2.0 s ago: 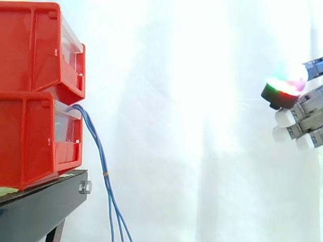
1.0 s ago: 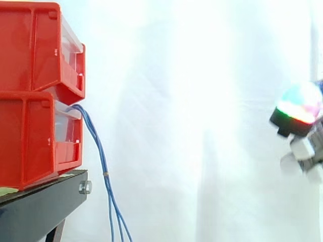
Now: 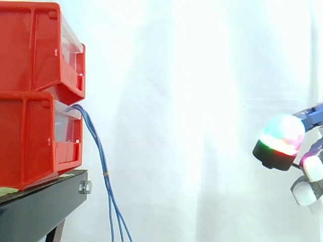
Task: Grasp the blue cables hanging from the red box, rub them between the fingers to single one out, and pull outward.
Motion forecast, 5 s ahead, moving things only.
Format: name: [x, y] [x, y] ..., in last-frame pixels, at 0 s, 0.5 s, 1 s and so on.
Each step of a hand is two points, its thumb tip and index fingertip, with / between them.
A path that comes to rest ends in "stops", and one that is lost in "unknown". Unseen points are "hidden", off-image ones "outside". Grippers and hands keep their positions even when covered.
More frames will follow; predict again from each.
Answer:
five-fingered robot hand: [322, 68]/[279, 135] [322, 66]/[269, 131] [312, 78]/[254, 139] [298, 93]/[239, 151] [284, 109]/[224, 163] [270, 119]/[210, 169] [239, 147]/[181, 190] [189, 184]/[131, 218] [163, 200]/[102, 230] [160, 226]/[94, 240] [161, 214]/[87, 241]

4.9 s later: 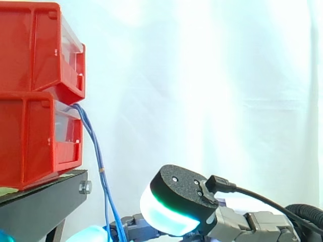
blue cable bundle: [102, 171] [106, 170] [112, 169] [116, 168] [119, 168] [123, 167] [127, 167] [133, 164] [140, 160] [146, 157] [152, 150]
five-fingered robot hand: [160, 218]/[86, 241] [161, 199]/[92, 236] [150, 163]/[92, 207] [147, 152]/[96, 195] [148, 155]/[102, 194] [149, 161]/[109, 196] [151, 167]/[117, 199] [152, 157]/[121, 189] [153, 147]/[126, 180] [154, 137]/[130, 170] [154, 135]/[133, 156]

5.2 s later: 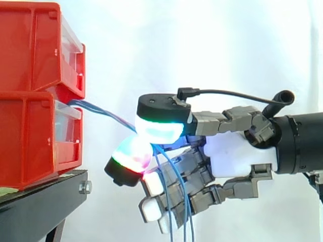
blue cable bundle: [155, 147] [163, 140] [170, 133] [173, 131] [176, 129] [177, 126] [177, 122] [183, 127] [192, 133] [189, 130] [192, 128]
five-fingered robot hand: [153, 134]/[134, 151] [157, 124]/[139, 141] [161, 113]/[144, 132] [162, 110]/[148, 130] [162, 107]/[151, 129] [167, 103]/[152, 124] [165, 94]/[152, 122] [178, 105]/[162, 129] [194, 121]/[175, 137] [196, 119]/[175, 136] [190, 109]/[178, 138]

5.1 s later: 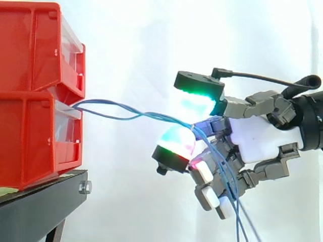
blue cable bundle: [193, 128] [195, 138] [198, 133] [200, 121] [203, 111] [207, 107] [209, 105] [210, 102] [210, 100] [211, 101] [214, 94]
five-fingered robot hand: [189, 107]/[178, 139] [205, 112]/[186, 151] [212, 123]/[192, 145] [212, 112]/[195, 134] [212, 101]/[197, 125] [215, 96]/[200, 119] [220, 94]/[200, 117] [221, 94]/[200, 114] [222, 93]/[200, 110] [227, 91]/[198, 111] [216, 80]/[200, 104]

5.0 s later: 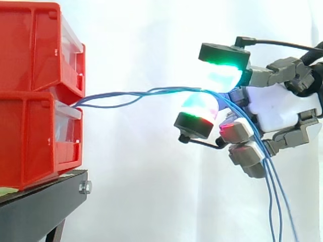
blue cable bundle: [214, 94] [215, 84] [220, 83] [220, 85] [218, 88] [216, 89] [215, 92] [215, 95] [215, 97] [216, 98] [213, 91]
five-fingered robot hand: [216, 80]/[200, 104] [225, 74]/[201, 92] [238, 90]/[203, 91] [223, 69]/[203, 94] [215, 75]/[203, 98] [222, 79]/[203, 99] [218, 81]/[202, 102] [213, 83]/[201, 104] [216, 84]/[200, 104] [219, 86]/[199, 105] [208, 72]/[197, 99]

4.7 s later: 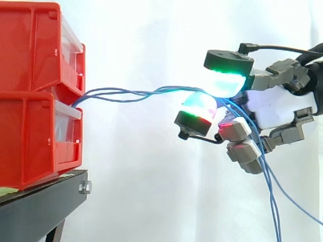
blue cable bundle: [216, 98] [211, 86] [208, 74] [213, 79] [218, 93] [220, 99] [221, 102] [224, 106] [225, 101] [229, 89] [233, 83]
five-fingered robot hand: [220, 86]/[200, 104] [203, 65]/[196, 94] [206, 59]/[193, 81] [217, 68]/[196, 82] [225, 84]/[201, 94] [230, 99]/[202, 102] [237, 103]/[205, 108] [235, 94]/[208, 116] [236, 91]/[213, 111] [246, 92]/[216, 97] [255, 101]/[218, 91]

